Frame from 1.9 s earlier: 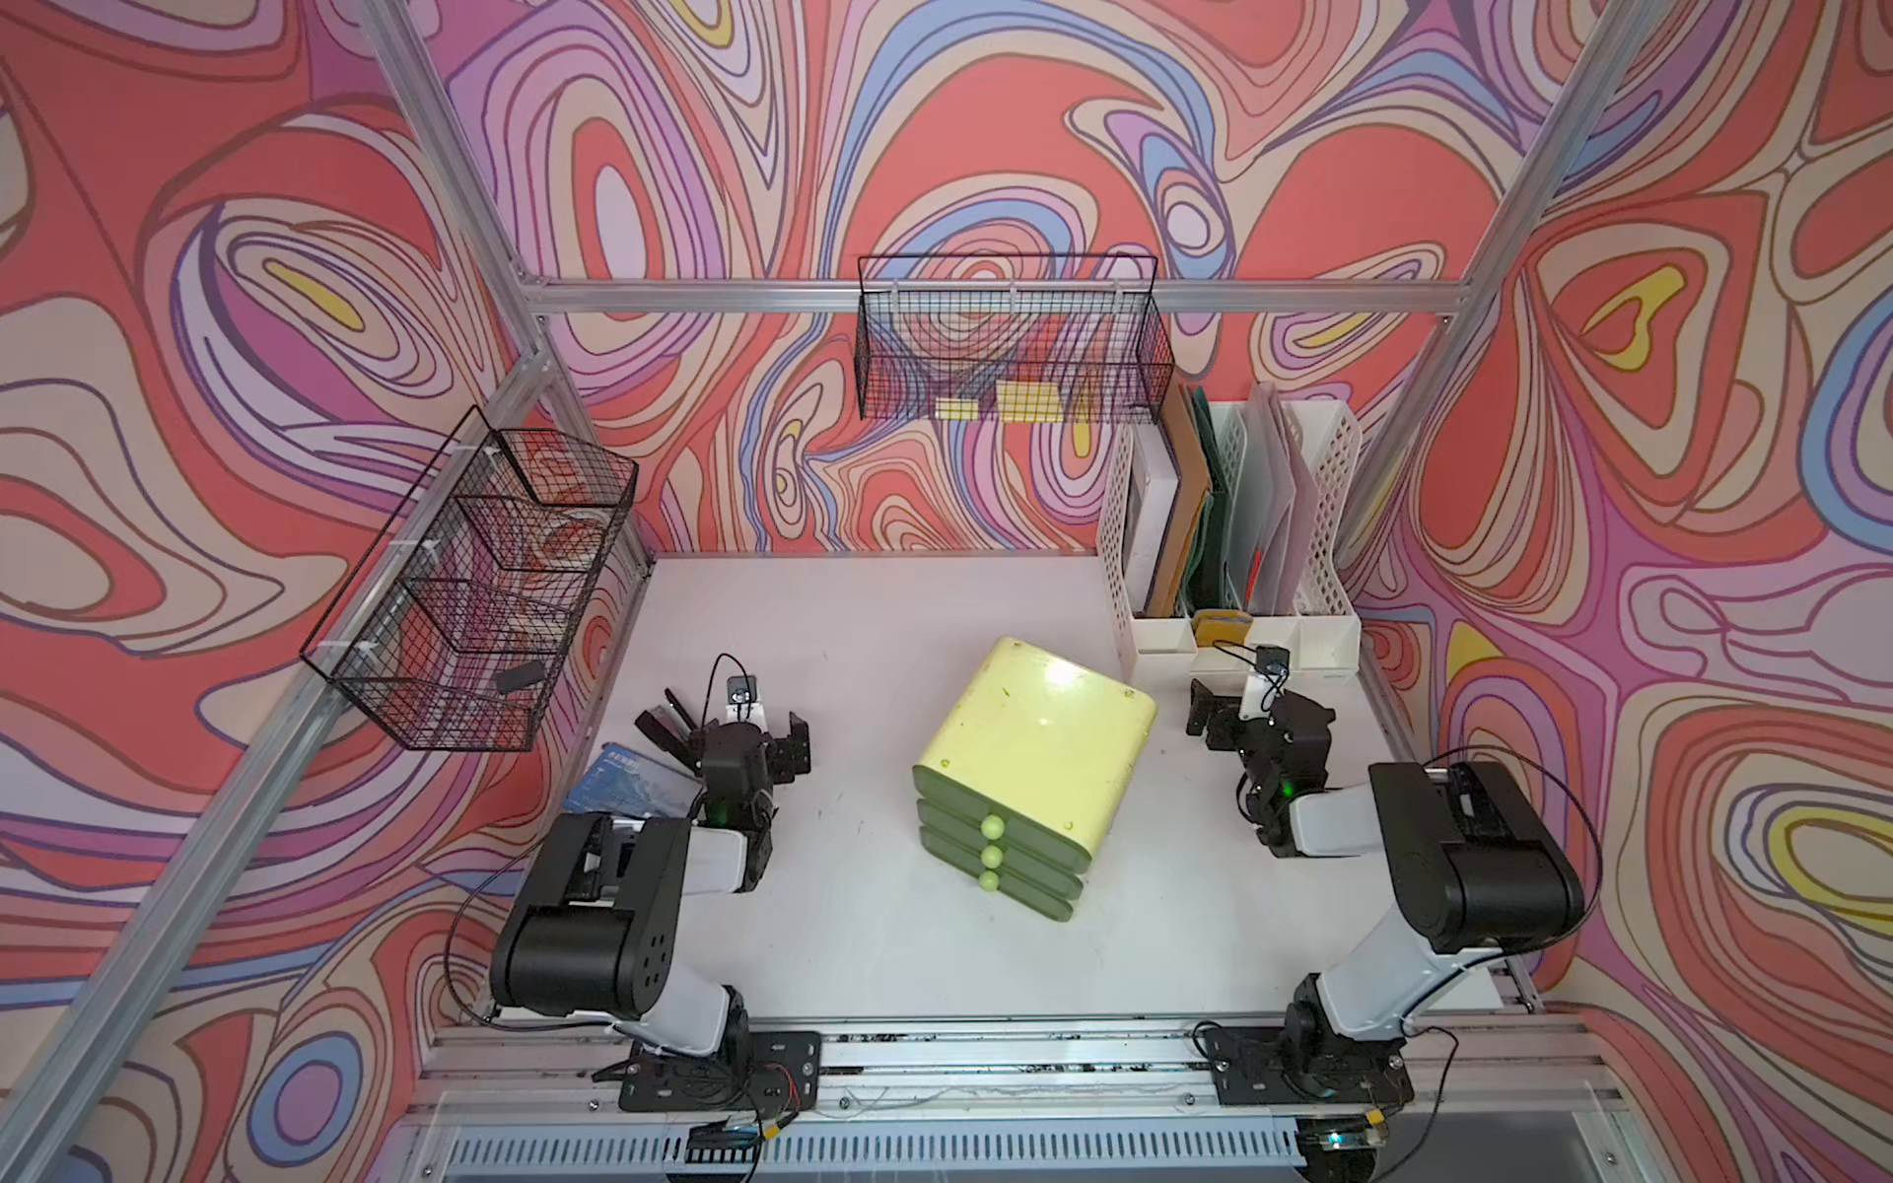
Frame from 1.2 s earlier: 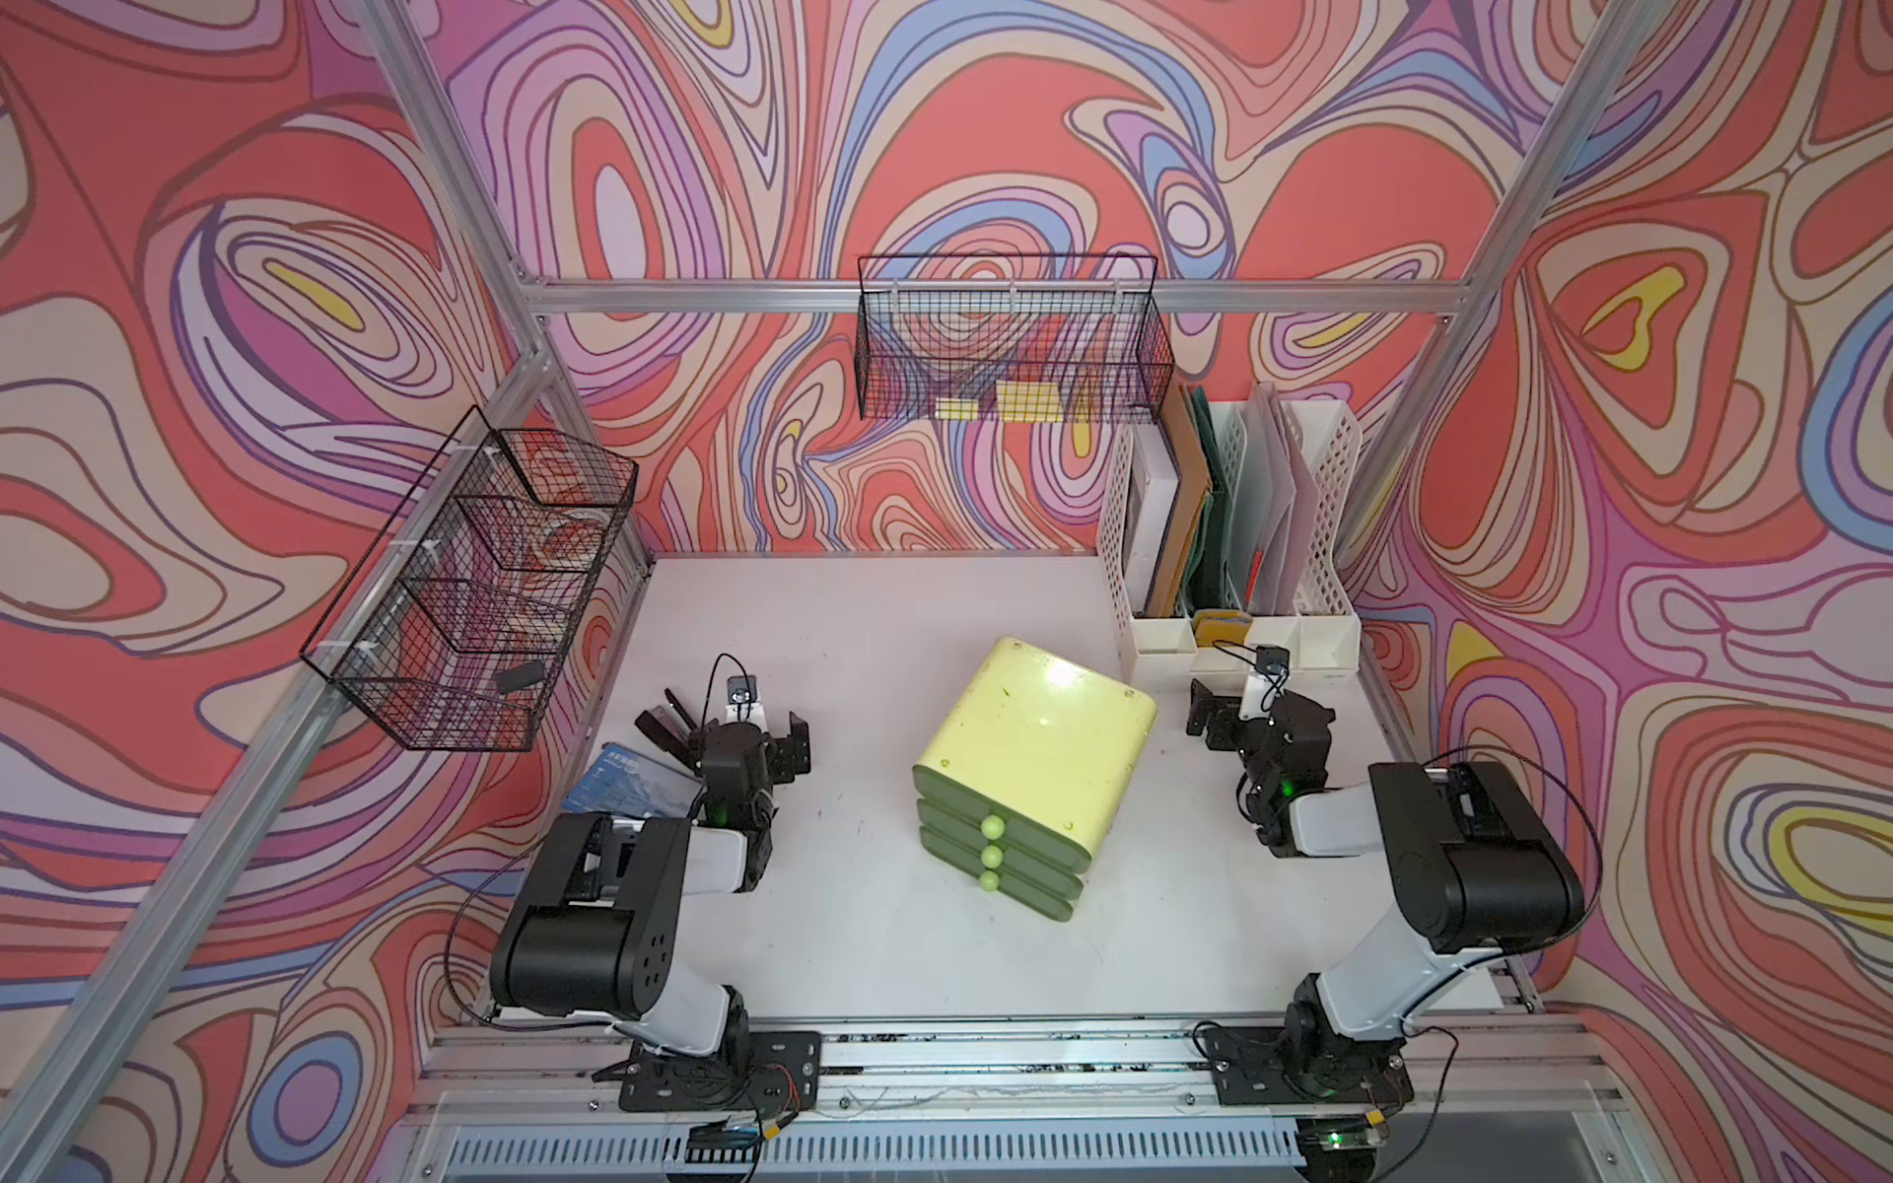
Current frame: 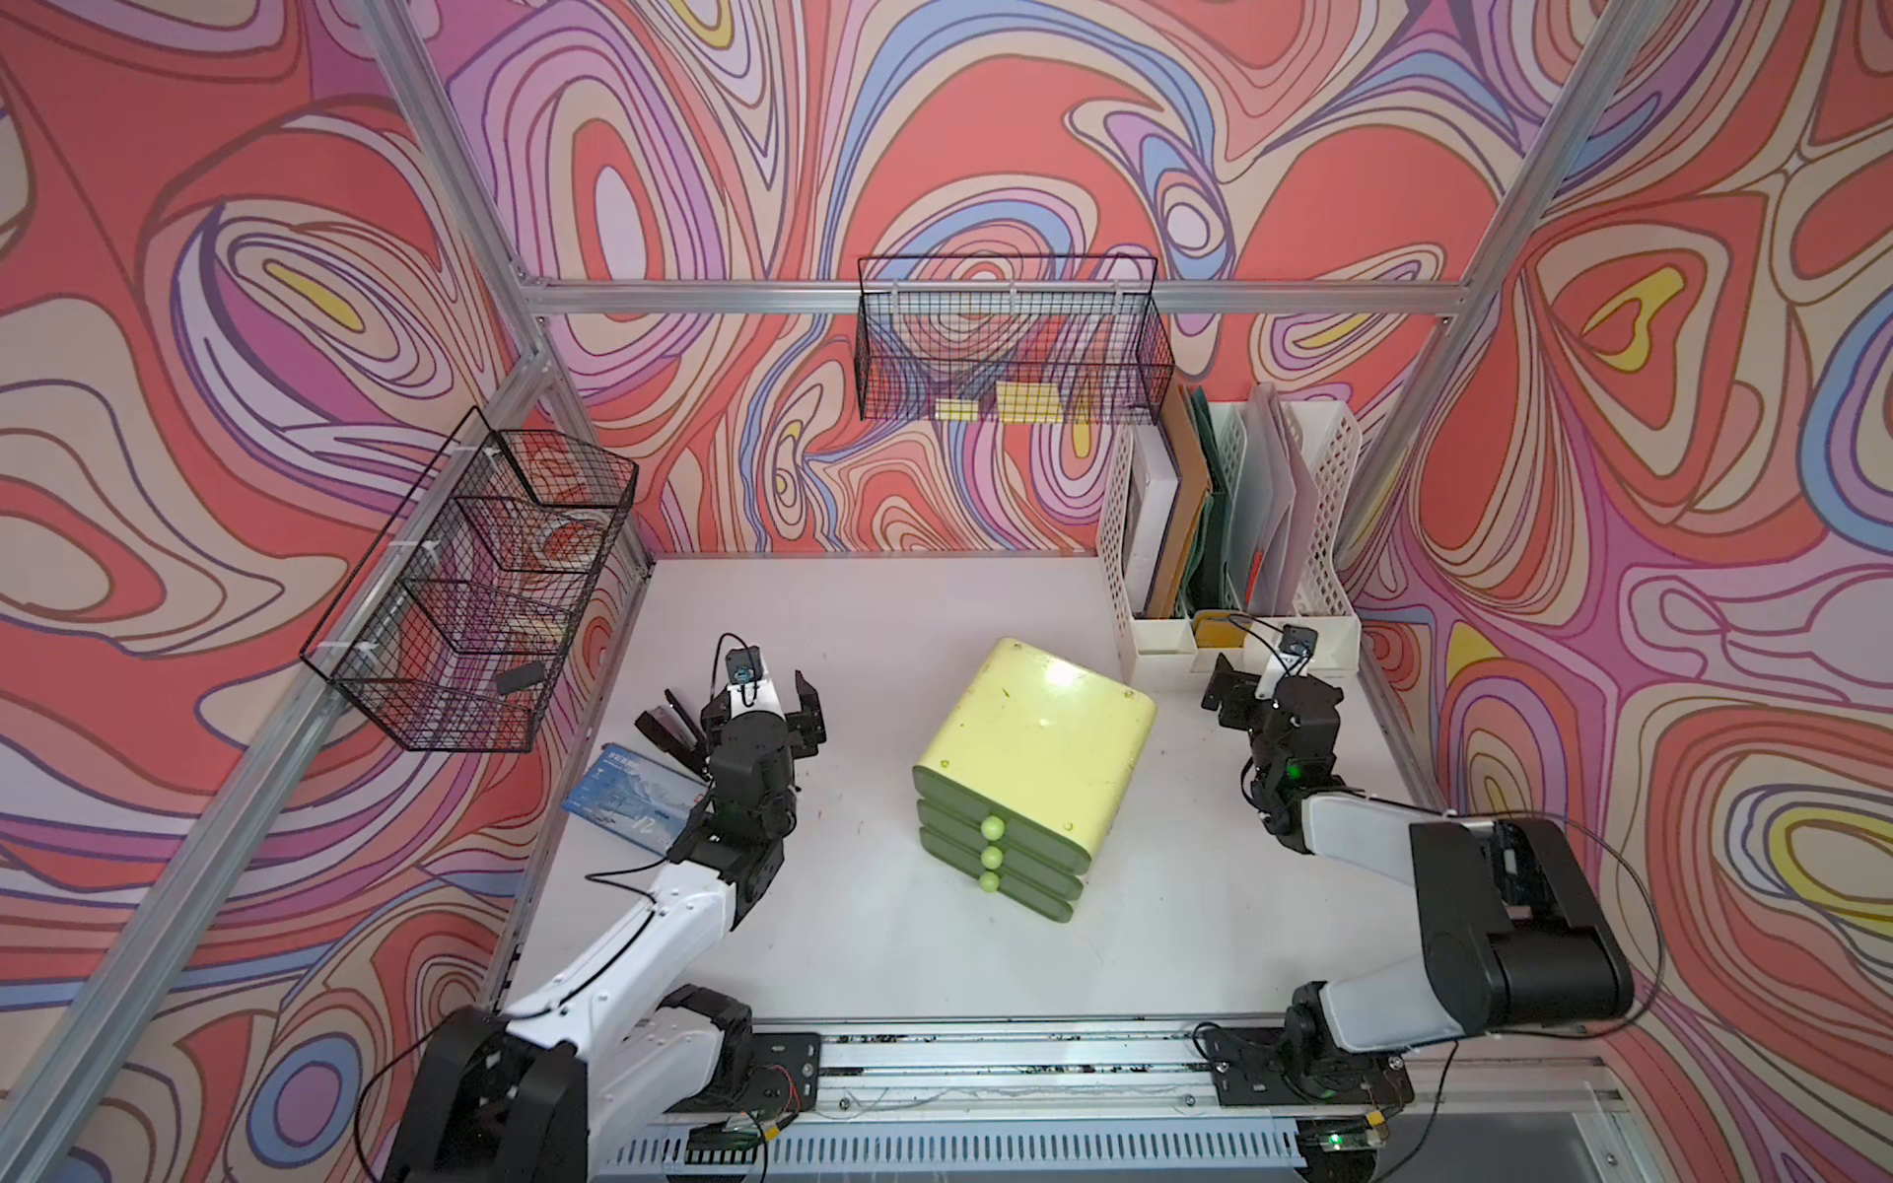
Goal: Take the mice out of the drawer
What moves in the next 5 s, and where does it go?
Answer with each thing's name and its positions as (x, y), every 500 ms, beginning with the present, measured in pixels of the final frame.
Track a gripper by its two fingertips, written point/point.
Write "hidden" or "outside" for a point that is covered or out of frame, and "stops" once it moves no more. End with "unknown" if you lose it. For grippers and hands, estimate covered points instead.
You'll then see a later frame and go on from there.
robot's left gripper: (734, 685)/(798, 676) (801, 761)/(866, 771) (947, 870)/(1002, 931) (979, 837)/(1050, 893) (941, 806)/(1016, 850) (961, 821)/(1023, 872) (974, 793)/(1035, 840) (922, 779)/(984, 827) (949, 795)/(1001, 840) (965, 782)/(1008, 819) (978, 779)/(1010, 806)
robot's right gripper: (1220, 656)/(1292, 669) (1199, 559)/(1266, 563) (1117, 613)/(1156, 613) (1090, 633)/(1125, 628) (1072, 649)/(1104, 641) stops

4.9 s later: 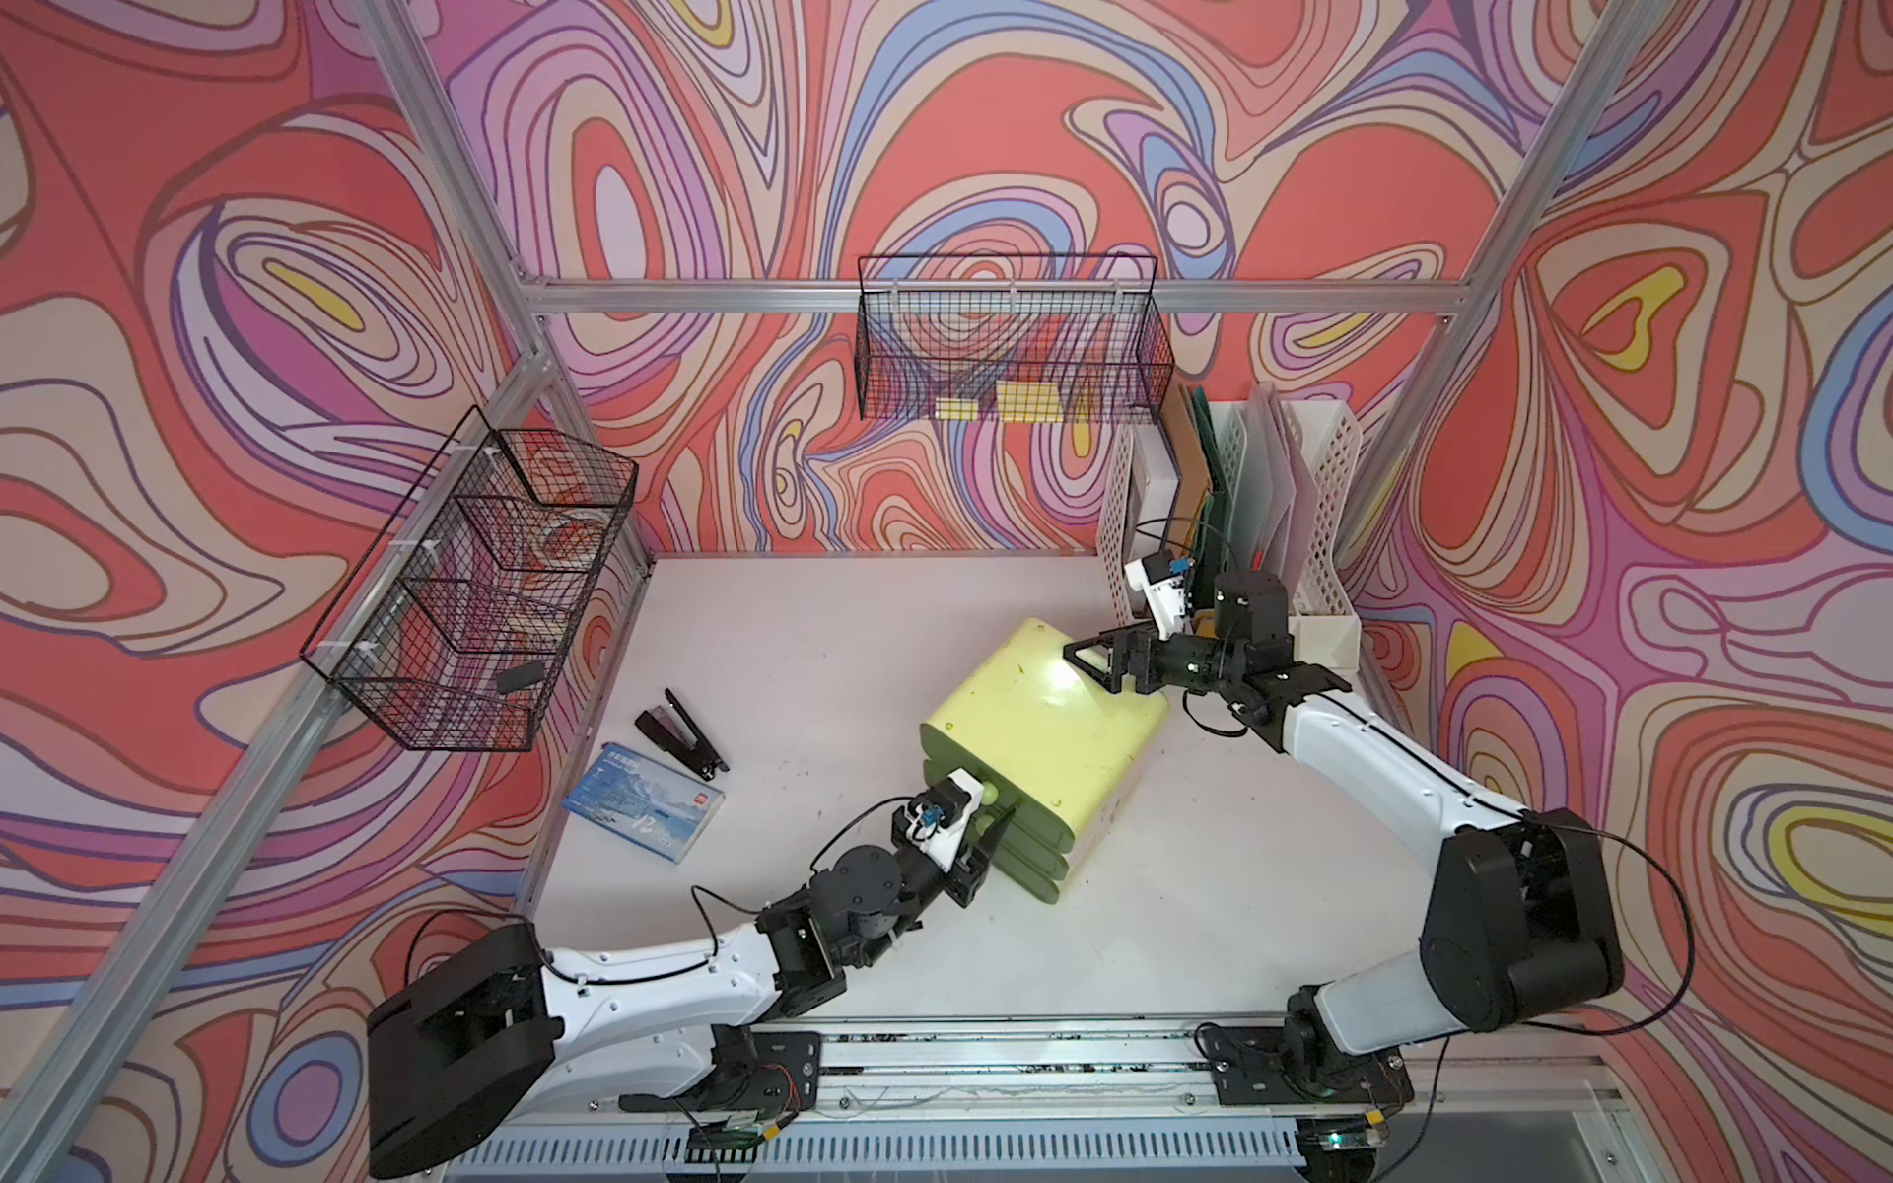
green drawer with round knob: (1038, 739) (1041, 737) (1023, 753) (1004, 771) (985, 791) (985, 793) (985, 793) (985, 793) (975, 767) (957, 744) (929, 751)
silver computer mouse: hidden hidden hidden hidden (1000, 765) hidden hidden (997, 766) (979, 747) (961, 728) hidden
black computer mouse: hidden hidden hidden hidden (1034, 810) (1032, 813) (1032, 813) (1032, 813) (1009, 791) (983, 770) (961, 778)
robot's left gripper: (978, 780)/(1012, 809) (986, 786)/(997, 795) (981, 782)/(997, 795) (941, 817)/(957, 830) (876, 828)/(938, 874) (905, 745)/(984, 797) (934, 724)/(1001, 757) (946, 773)/(958, 775) (932, 760)/(934, 760) (947, 714)/(949, 714) (872, 725)/(952, 730)

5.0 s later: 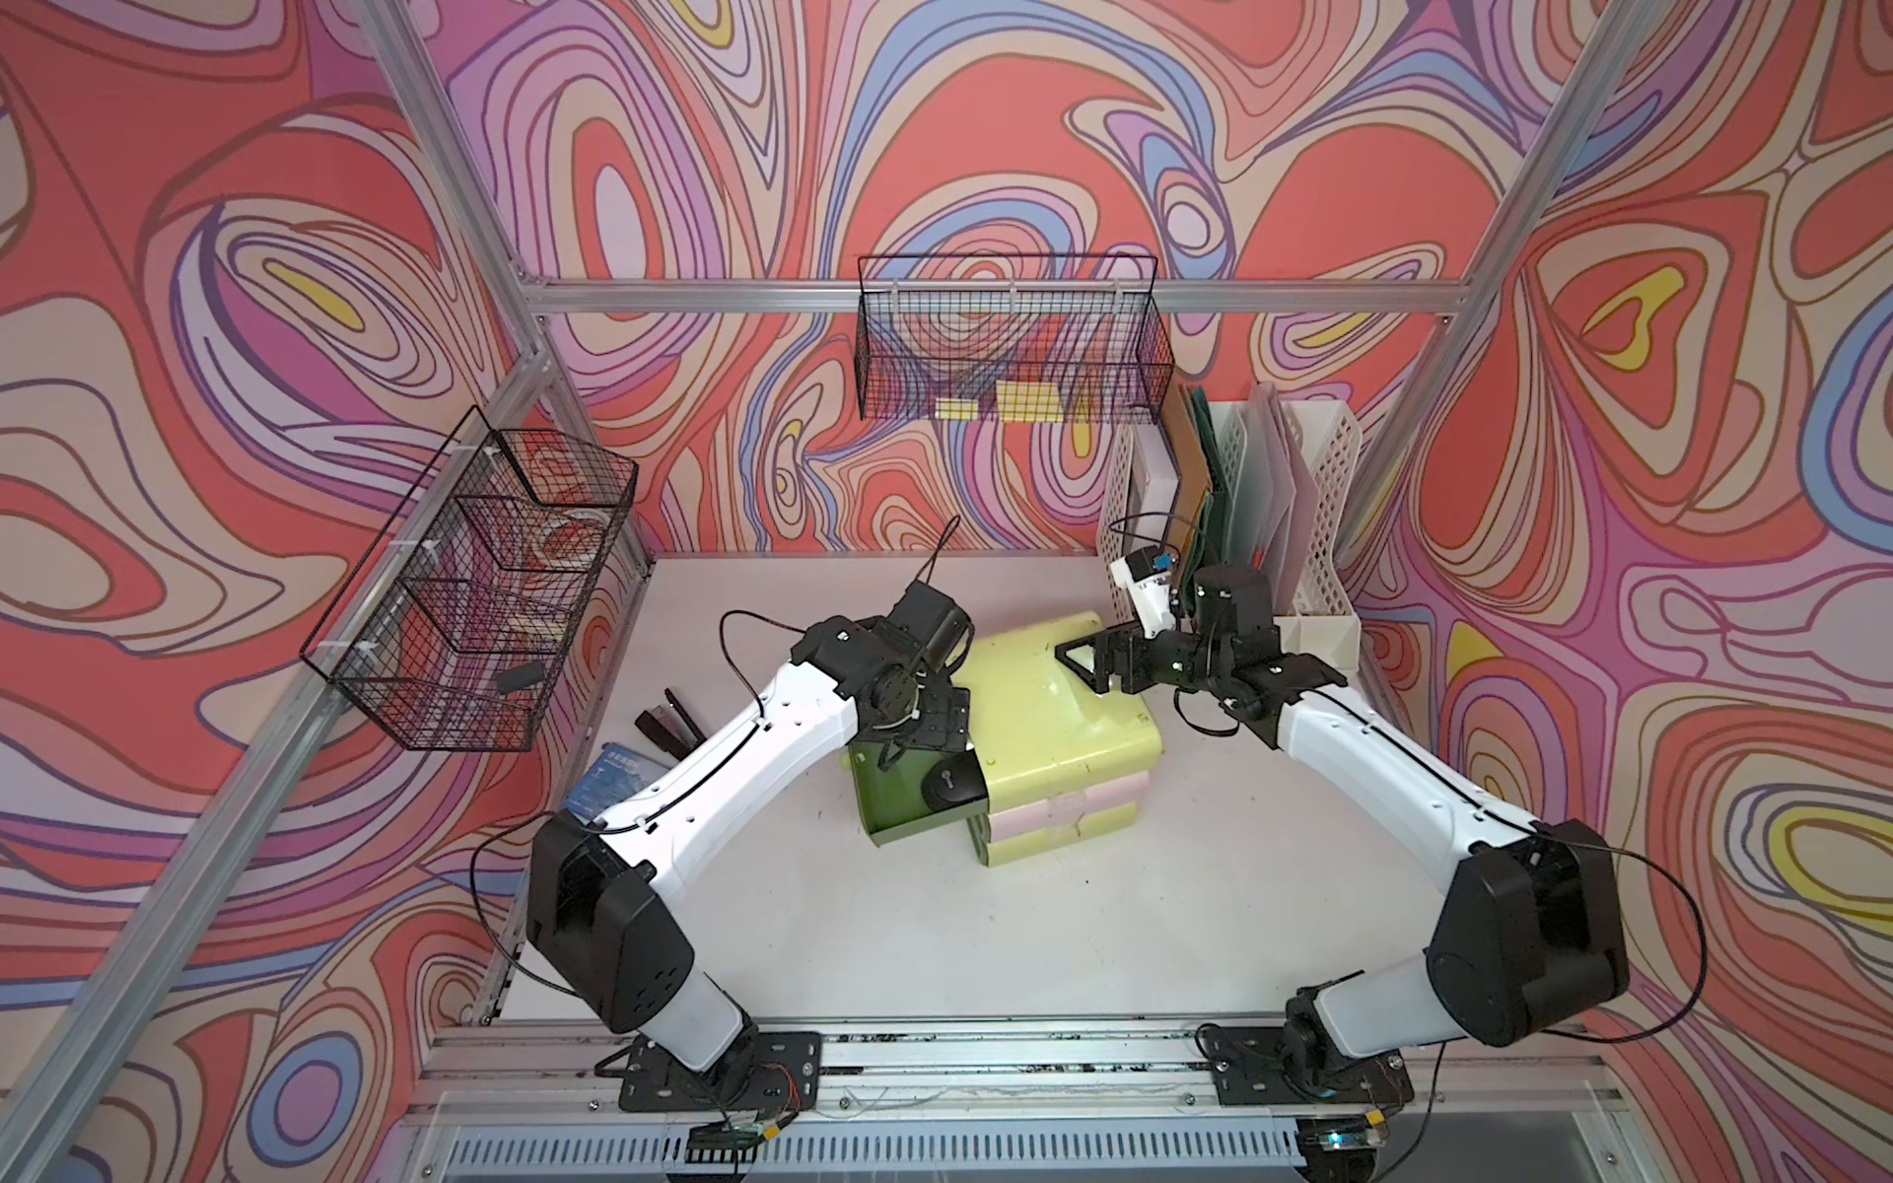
black computer mouse: (961, 778) (946, 786) (933, 792) (928, 791) stops
robot's left gripper: (872, 725)/(952, 730) (893, 722)/(957, 731) (901, 736)/(961, 756) (925, 730)/(983, 750) (916, 713)/(976, 734) (891, 694)/(956, 710) (883, 696)/(953, 711) (883, 711)/(954, 724) (889, 731)/(959, 745) (910, 726)/(963, 747) (927, 726)/(967, 745)

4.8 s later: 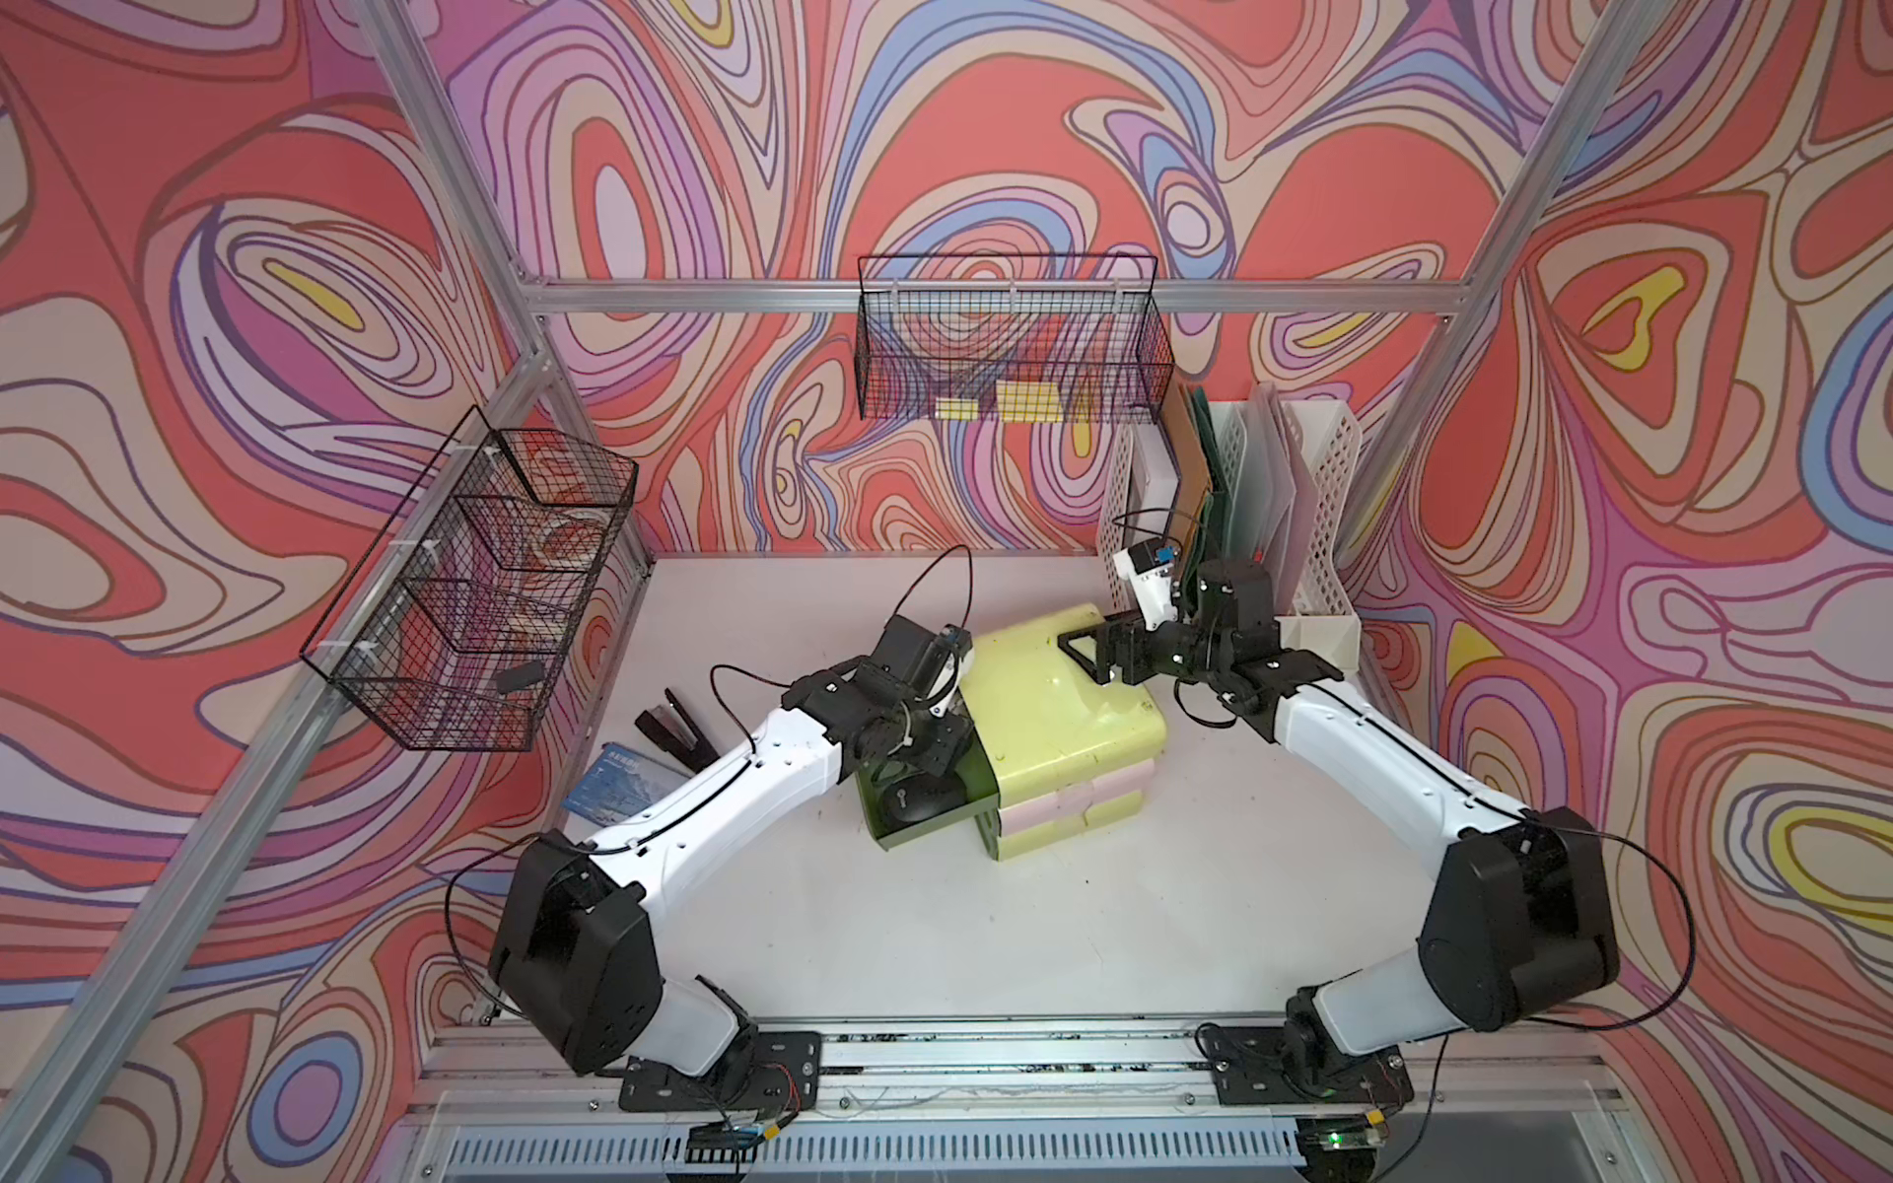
robot's left gripper: (930, 727)/(967, 746) (911, 700)/(956, 722) (867, 712)/(913, 734) (770, 764)/(824, 773) (762, 889)/(816, 882) (874, 935)/(925, 938) (888, 941)/(951, 938) (942, 932)/(1016, 954) (903, 843)/(985, 882) (814, 714)/(897, 762) (853, 696)/(908, 761)

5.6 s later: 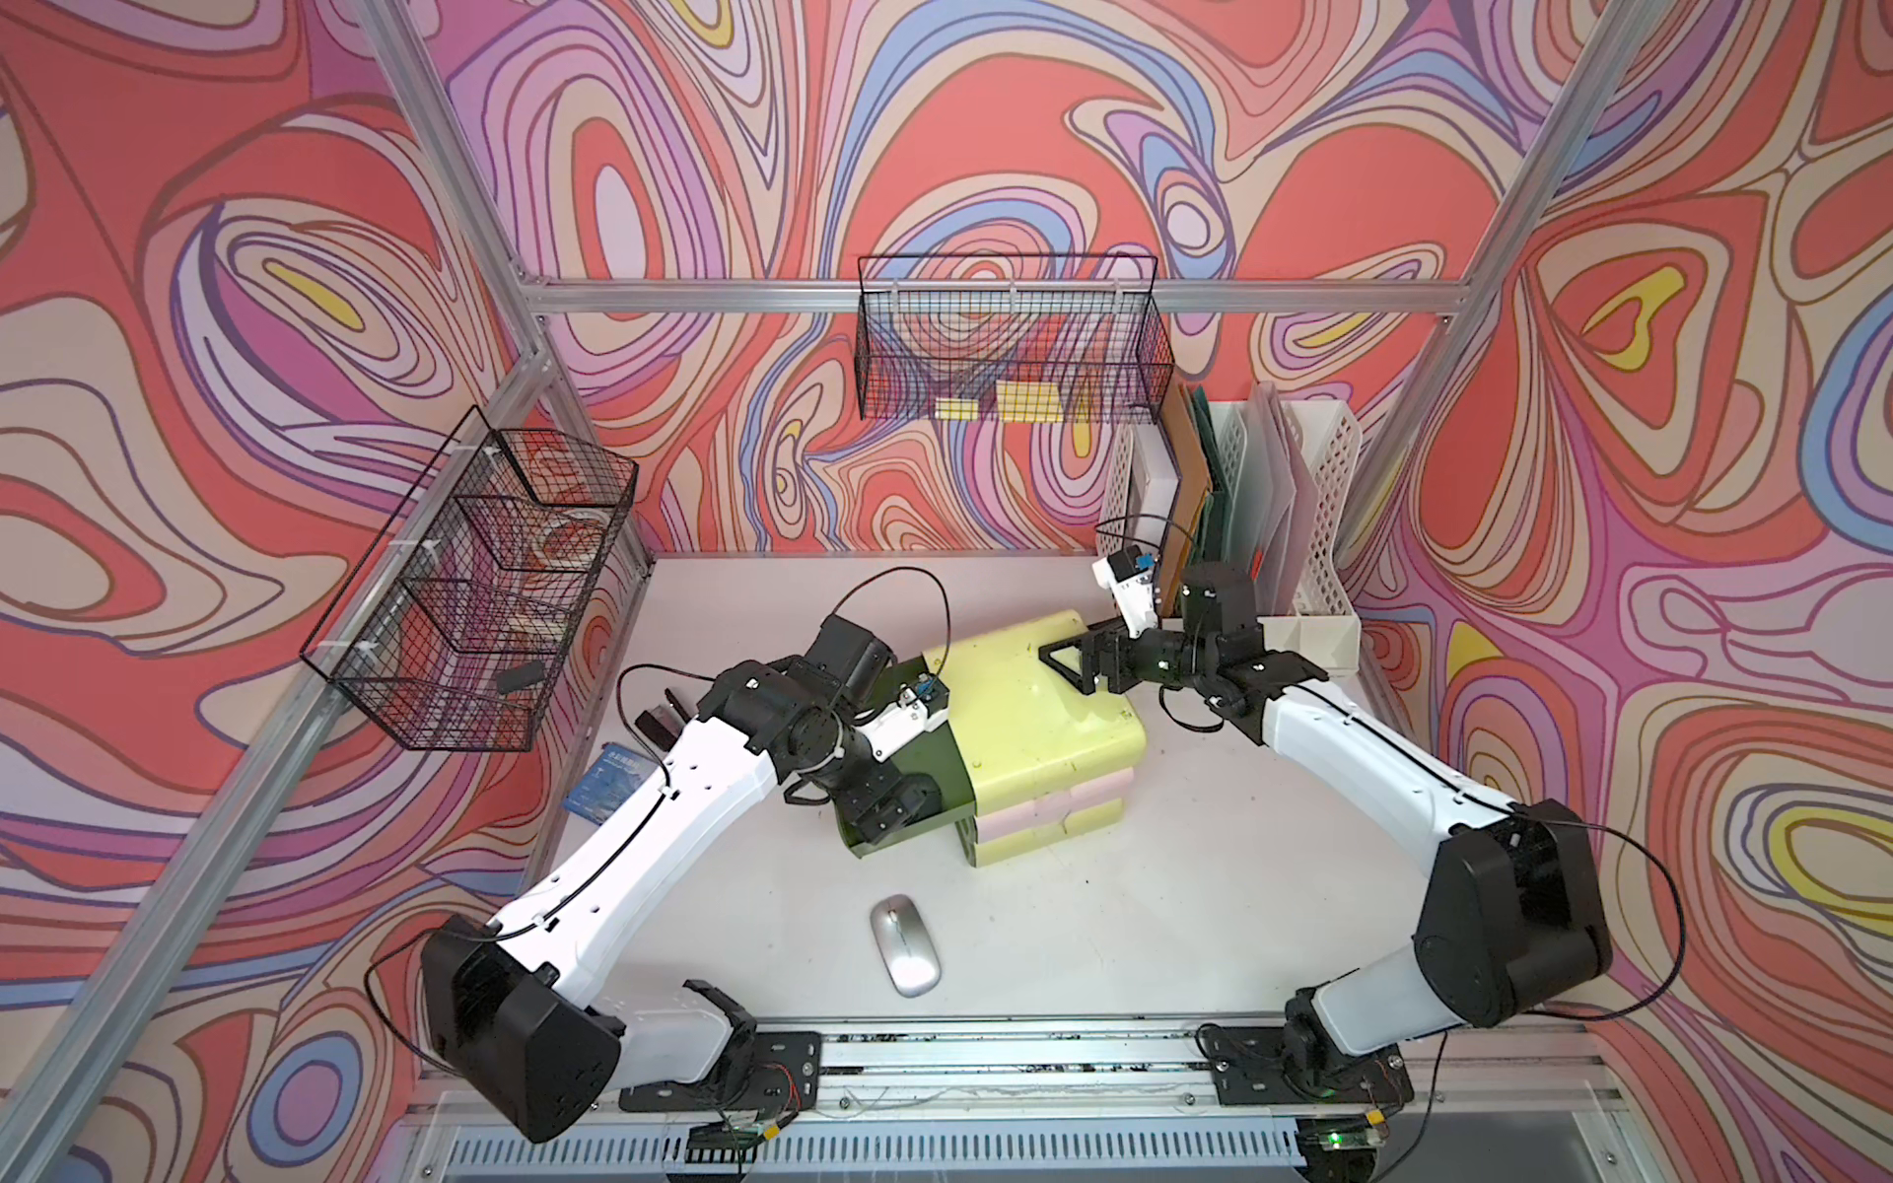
black computer mouse: (896, 799) (896, 799) (867, 794) (856, 790) (855, 790) (855, 790) (855, 790) (862, 790) (870, 788) stops
robot's left gripper: (865, 757)/(912, 818) (869, 763)/(915, 820) (868, 738)/(913, 790) (865, 736)/(913, 785) (766, 665)/(855, 688) (675, 774)/(757, 738) (730, 808)/(800, 768) (748, 818)/(814, 777) stops
robot's right gripper: (1041, 654)/(1082, 636) (1041, 655)/(1081, 636) (1040, 657)/(1081, 637) (1040, 656)/(1081, 637) (1051, 643)/(1108, 624) (896, 734)/(942, 683) (867, 795)/(906, 739) (856, 806)/(893, 750) (857, 822)/(894, 766) (869, 795)/(898, 756) (858, 785)/(896, 736)

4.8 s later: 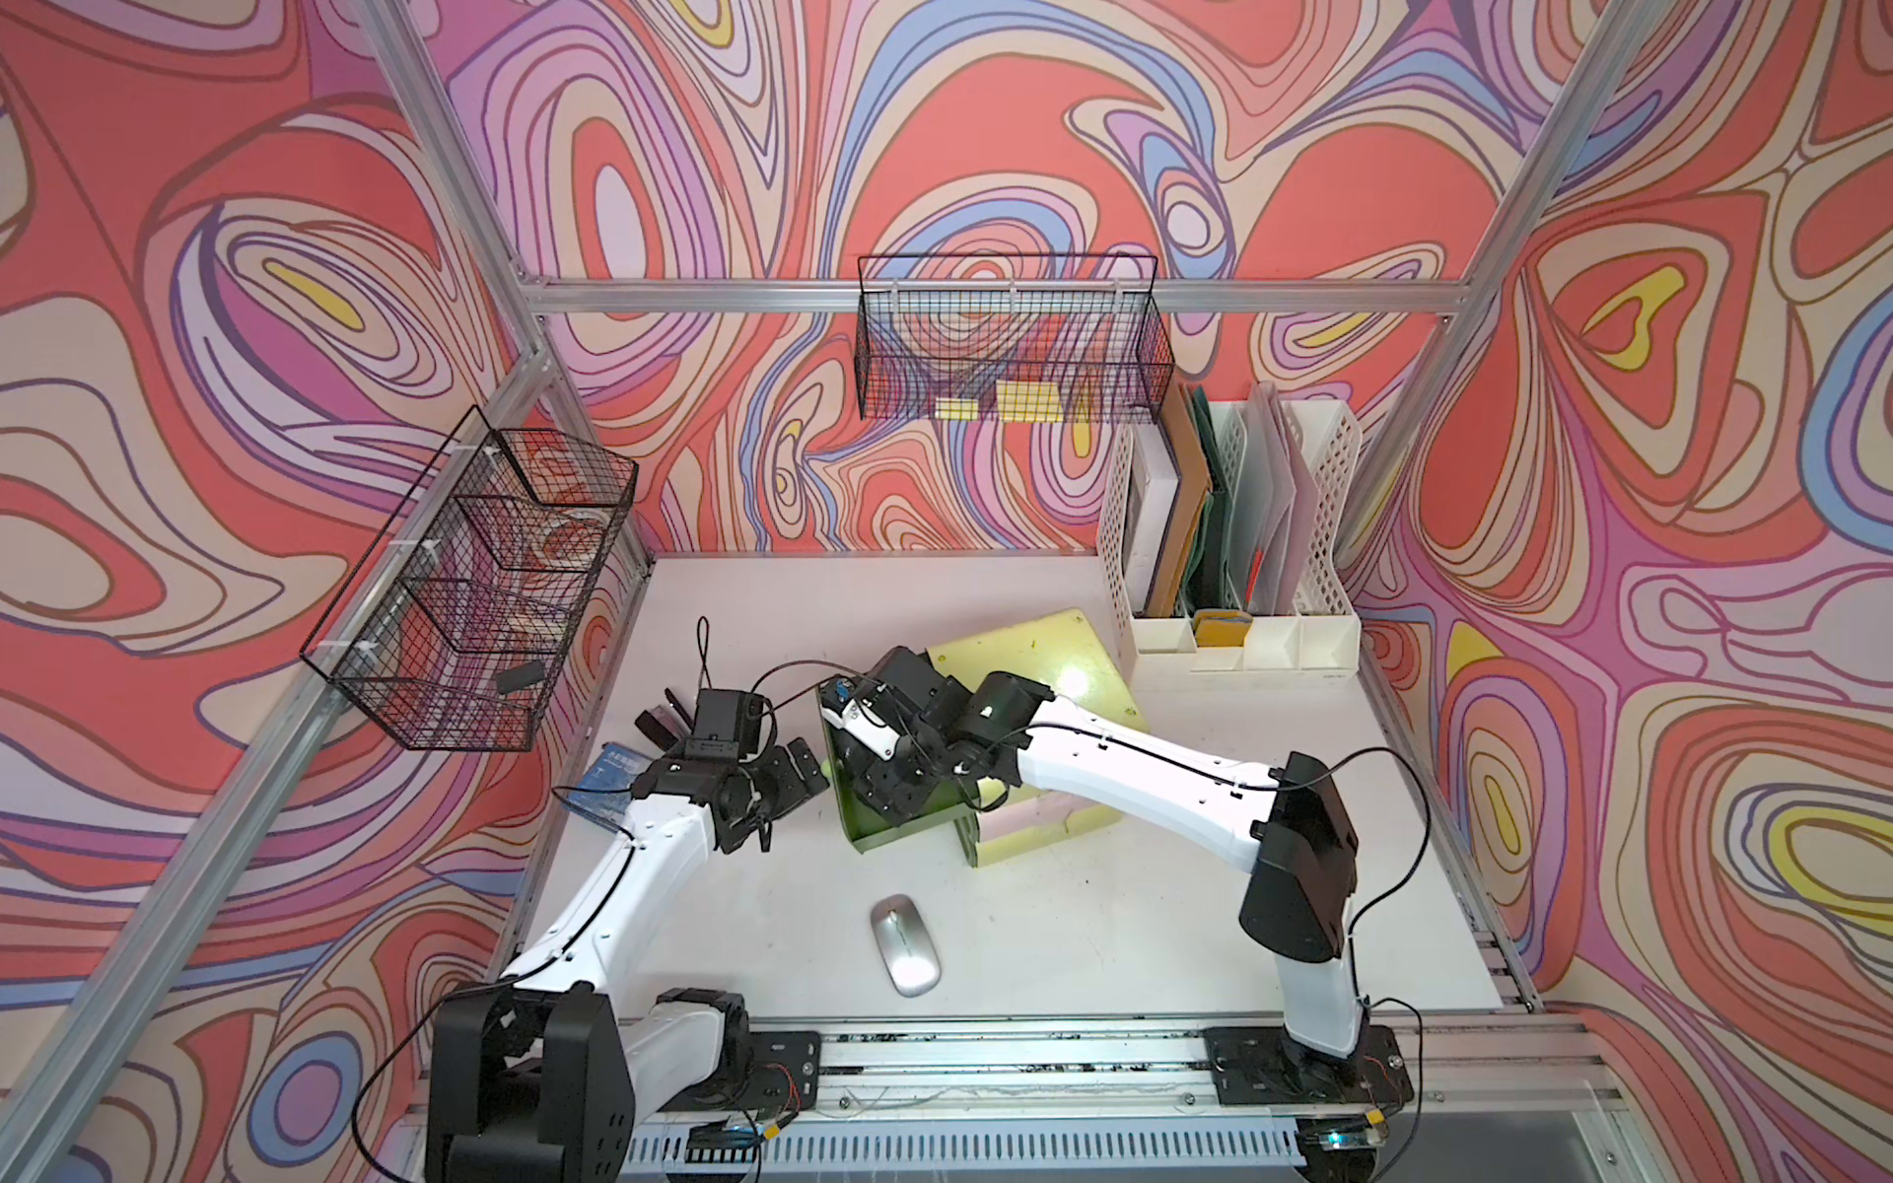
yellow-green drawer cabinet: (1038, 739) (1041, 736) (1047, 736) (1047, 736) (1047, 736) (1049, 736) (1050, 736) (1054, 733) (1058, 728) (1077, 719) (1077, 719)
green drawer with round knob: (908, 751) (908, 751) (917, 754) (917, 754) (922, 752) (936, 748) (950, 743) (991, 731) (1040, 716) (1071, 701) (1071, 701)
black computer mouse: (879, 784) (881, 778) (890, 769) (894, 764) (903, 747) (922, 722) (940, 697) (970, 787) (1002, 905) (1041, 943) (1021, 935)
robot's left gripper: (754, 817)/(816, 775) (756, 817)/(818, 775) (758, 817)/(820, 775) (762, 817)/(824, 776) (766, 817)/(829, 778) (768, 822)/(831, 783) (798, 809)/(864, 777) (861, 758)/(928, 735) (886, 737)/(952, 718) (896, 688)/(963, 673) (789, 719)/(863, 695)
robot's right gripper: (862, 796)/(900, 745) (862, 773)/(901, 726) (868, 765)/(909, 717) (864, 753)/(895, 715) (867, 734)/(886, 712) (878, 733)/(895, 713) (925, 701)/(943, 679) (1028, 791)/(1046, 770) (1023, 928)/(1038, 902) (1011, 924)/(1028, 900) (978, 920)/(994, 898)

